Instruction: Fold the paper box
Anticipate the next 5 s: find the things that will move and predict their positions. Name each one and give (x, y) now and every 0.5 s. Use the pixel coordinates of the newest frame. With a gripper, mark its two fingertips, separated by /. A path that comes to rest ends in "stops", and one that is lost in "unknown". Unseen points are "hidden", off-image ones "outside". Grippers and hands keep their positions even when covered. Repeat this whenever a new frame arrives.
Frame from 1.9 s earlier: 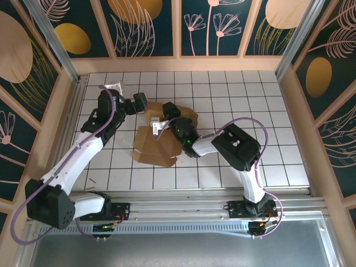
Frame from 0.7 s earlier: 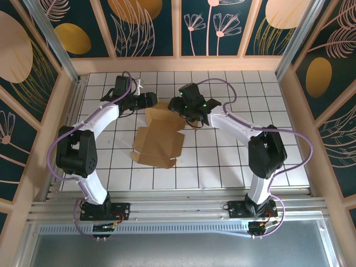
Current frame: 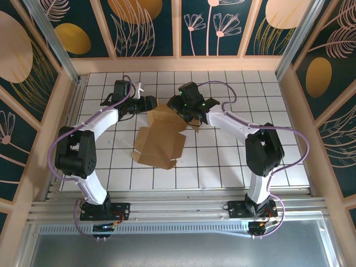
brown cardboard box: (164, 135) (164, 135) (164, 136) (163, 136) (162, 136) (162, 136) (163, 136) (162, 137) (156, 138) (154, 140) (151, 143)
robot's left gripper: (149, 105)/(157, 103) (148, 105)/(156, 103) (148, 106)/(156, 104) (148, 106)/(156, 104) (148, 106)/(156, 104) (148, 106)/(156, 104) (148, 106)/(156, 104) (147, 107)/(155, 105) (145, 106)/(153, 104) (144, 108)/(151, 106) (143, 110)/(151, 108)
robot's right gripper: (170, 102)/(180, 109) (170, 104)/(177, 109) (181, 125)/(193, 132) (182, 121)/(189, 127) (177, 119)/(181, 121) (175, 123)/(180, 125) (182, 115)/(192, 114) (206, 106)/(213, 106) (184, 116)/(190, 115) (181, 118)/(187, 118) (173, 117)/(178, 120)

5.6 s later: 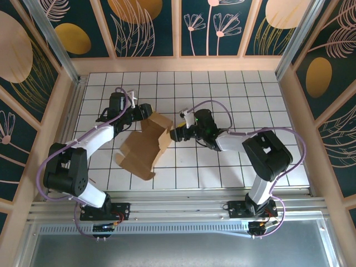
brown cardboard box: (147, 146) (145, 147) (145, 148) (144, 147) (146, 146) (148, 142) (149, 137) (154, 134) (161, 133) stops
robot's right gripper: (169, 130)/(177, 123) (172, 147)/(183, 137) (162, 155)/(174, 143) (165, 148)/(177, 139) (168, 138)/(175, 135) (171, 133)/(177, 130) (169, 121)/(173, 120) (168, 114)/(173, 113) (172, 108)/(173, 107) (168, 108)/(173, 106) (174, 107)/(175, 106)

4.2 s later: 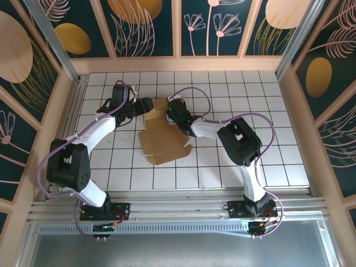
brown cardboard box: (164, 132) (163, 131) (163, 130) (178, 127) (204, 121) (216, 123) (212, 131) (210, 132) (210, 131) (211, 134) (214, 133)
robot's left gripper: (141, 108)/(152, 104) (142, 108)/(151, 104) (143, 108)/(152, 105) (142, 110)/(154, 104) (130, 96)/(145, 89) (129, 110)/(143, 102) (133, 115)/(146, 108) (142, 111)/(155, 111) (151, 107)/(164, 111) (143, 113)/(158, 120) (138, 119)/(153, 130)
robot's right gripper: (170, 108)/(173, 107) (168, 108)/(173, 106) (169, 109)/(178, 106) (178, 112)/(179, 112) (189, 99)/(189, 99) (201, 111)/(201, 111) (189, 135)/(182, 122) (171, 112)/(184, 102) (188, 162)/(198, 170) (185, 150)/(194, 164) (193, 147)/(198, 155)

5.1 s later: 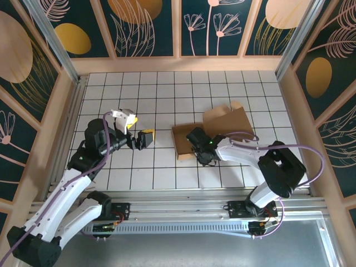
brown cardboard box: (215, 132) (176, 121) (176, 121) (176, 121) (176, 122) (177, 122) (177, 117) (178, 115) (180, 116) (177, 120) (176, 128)
robot's left gripper: (137, 118)/(153, 128) (132, 118)/(149, 125) (134, 119)/(151, 119) (147, 112)/(157, 111) (154, 112)/(158, 111) (157, 111)/(158, 111) (155, 108)/(155, 108) (157, 106)/(157, 106) (159, 107)/(159, 107) (147, 107)/(156, 111) (135, 106)/(140, 103)
robot's right gripper: (196, 148)/(199, 153) (194, 134)/(195, 133) (185, 128)/(199, 122) (201, 92)/(216, 90) (188, 101)/(195, 99) (190, 105)/(194, 104) (190, 110)/(200, 106) (182, 90)/(194, 71) (179, 90)/(181, 83) (179, 93)/(179, 92) (173, 113)/(173, 112)

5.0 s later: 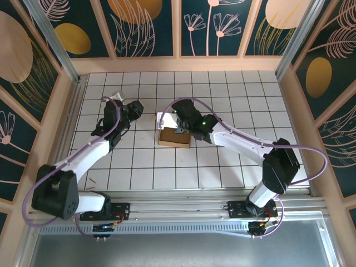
brown cardboard box: (176, 128) (175, 125) (175, 122) (176, 122) (178, 121) (180, 121) (183, 119) (185, 117) (184, 115) (183, 113) (184, 112)
robot's left gripper: (135, 106)/(139, 103) (151, 122)/(155, 120) (143, 117)/(145, 116) (150, 106)/(150, 106) (158, 109)/(158, 109) (165, 110)/(165, 110) (168, 109)/(168, 109) (170, 108)/(170, 108) (178, 108)/(178, 108) (172, 115)/(173, 115) (154, 79)/(165, 85)
robot's right gripper: (173, 113)/(173, 112) (176, 106)/(176, 105) (176, 104)/(176, 103) (177, 103)/(177, 102) (177, 103)/(177, 102) (177, 104)/(178, 104) (179, 103)/(179, 103) (183, 97)/(183, 97) (181, 95)/(181, 94) (181, 105)/(182, 102) (182, 89)/(194, 76)

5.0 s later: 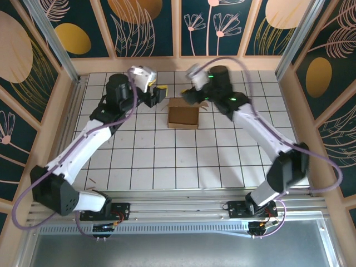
brown cardboard box: (184, 112) (184, 112) (184, 112) (184, 112) (185, 112) (186, 111) (187, 110) (187, 110) (188, 110) (188, 108) (188, 105)
robot's left gripper: (155, 79)/(165, 85) (173, 91)/(179, 111) (180, 103)/(182, 118) (183, 102)/(185, 107) (185, 104)/(186, 105) (186, 104)/(186, 105) (186, 105)/(186, 106) (188, 102)/(188, 103) (189, 102)/(189, 102) (189, 101)/(189, 101) (189, 93)/(189, 93)
robot's right gripper: (184, 88)/(196, 75) (227, 98)/(232, 101) (215, 97)/(220, 99) (209, 101)/(211, 102) (205, 101)/(207, 102) (202, 101)/(203, 102) (217, 105)/(227, 101) (209, 108)/(219, 99) (207, 101)/(212, 95) (206, 97)/(207, 95) (202, 88)/(202, 88)

